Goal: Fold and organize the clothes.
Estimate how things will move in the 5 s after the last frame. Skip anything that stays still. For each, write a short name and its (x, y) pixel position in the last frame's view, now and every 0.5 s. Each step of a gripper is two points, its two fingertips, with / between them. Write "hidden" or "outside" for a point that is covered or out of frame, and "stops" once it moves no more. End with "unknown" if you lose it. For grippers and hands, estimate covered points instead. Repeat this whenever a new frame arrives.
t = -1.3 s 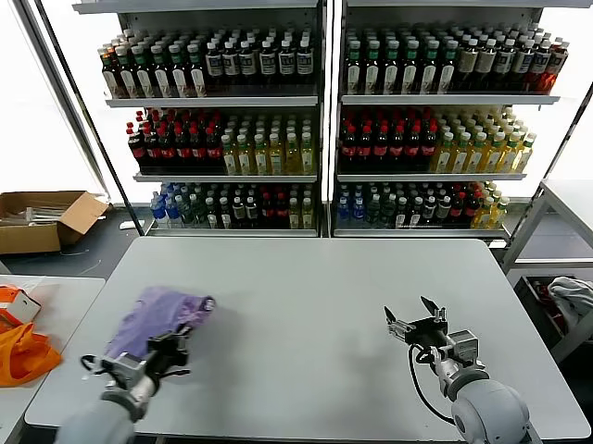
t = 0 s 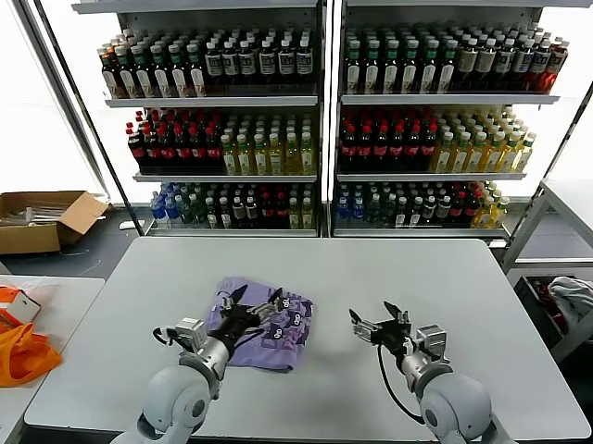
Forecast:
folded purple T-shirt: (258, 324) (256, 324) (255, 324) (255, 324) (266, 322) (311, 315) (326, 312) stops
robot's left gripper: (247, 287)/(279, 290) (202, 290)/(237, 290) (185, 297)/(221, 297) (183, 298)/(219, 297) (180, 299)/(217, 297) (185, 299)/(222, 297) (188, 302)/(225, 300) (193, 308)/(229, 307) (196, 308)/(232, 307) (190, 299)/(228, 298) (182, 286)/(220, 284)
robot's right gripper: (382, 305)/(348, 311) (335, 311)/(303, 314) (313, 321)/(282, 319) (303, 329)/(283, 327) (307, 321)/(304, 321) (366, 301)/(360, 302) (390, 285)/(366, 294) (372, 315)/(338, 321) (372, 338)/(338, 336) (389, 306)/(353, 304) (470, 277)/(428, 278)

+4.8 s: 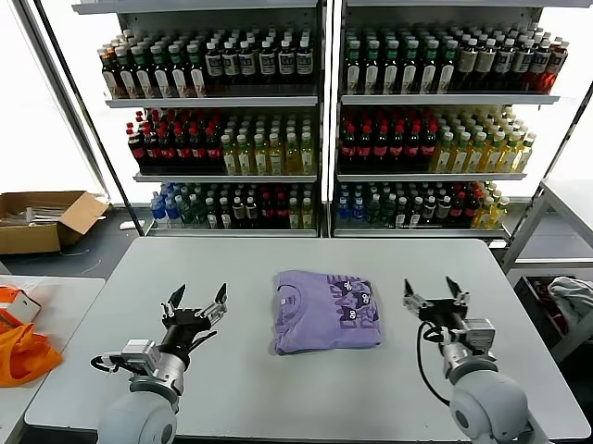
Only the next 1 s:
robot's right gripper: (447, 280)/(407, 281) (482, 277)/(439, 278) (491, 279)/(448, 281)

